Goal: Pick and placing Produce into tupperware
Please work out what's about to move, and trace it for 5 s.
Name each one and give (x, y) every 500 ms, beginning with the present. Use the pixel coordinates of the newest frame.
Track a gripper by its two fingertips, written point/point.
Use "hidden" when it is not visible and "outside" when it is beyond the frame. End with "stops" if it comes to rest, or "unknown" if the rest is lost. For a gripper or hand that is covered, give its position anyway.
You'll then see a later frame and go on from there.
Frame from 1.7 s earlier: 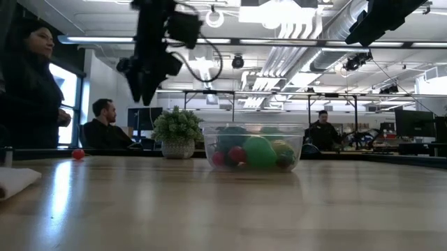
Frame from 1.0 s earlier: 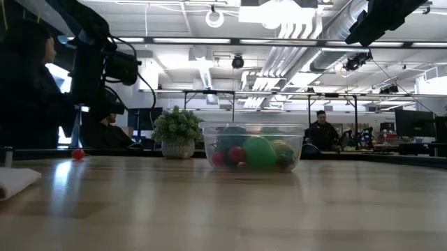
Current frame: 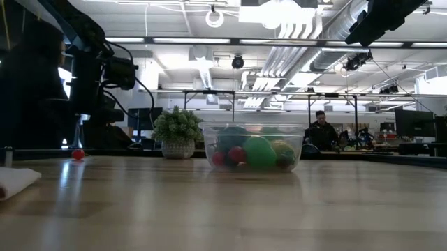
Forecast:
small red tomato: (78, 154) (78, 154) (78, 154) (78, 154) (78, 154) (79, 154) (79, 154) (108, 135) (155, 62) (200, 42) hidden
robot's left gripper: (72, 136)/(88, 140) (69, 146)/(86, 149) (72, 145)/(89, 149) (74, 146)/(86, 148) (74, 151)/(84, 152) (76, 150)/(85, 152) (77, 150)/(85, 151) (100, 140)/(106, 139) (165, 64)/(167, 55) (199, 20)/(198, 10) (239, 97)/(240, 93)

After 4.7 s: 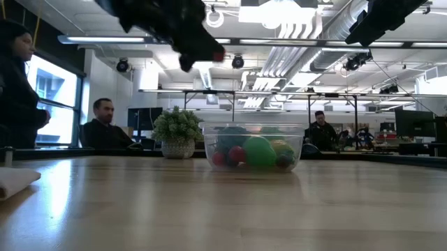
robot's left gripper: (221, 45)/(221, 38) (240, 120)/(242, 117) (232, 128)/(234, 127) (231, 129)/(235, 126) (231, 100)/(234, 94) (207, 26)/(206, 18) outside outside outside (97, 8)/(97, 7) (107, 28)/(107, 27)
robot's right gripper: (348, 42)/(348, 42) (348, 42)/(348, 42) (348, 42)/(348, 42) (348, 42)/(348, 42) (348, 42)/(348, 42) (348, 42)/(348, 42) (344, 37)/(344, 37) (343, 35)/(342, 35) (336, 23)/(335, 23) (327, 20)/(327, 20) outside

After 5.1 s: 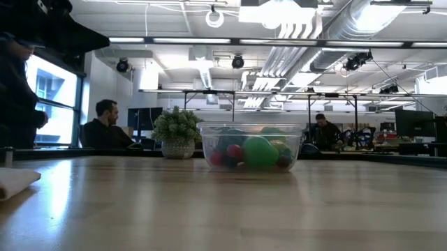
robot's right gripper: outside outside outside outside (365, 8)/(365, 8) (343, 72)/(343, 73) stops

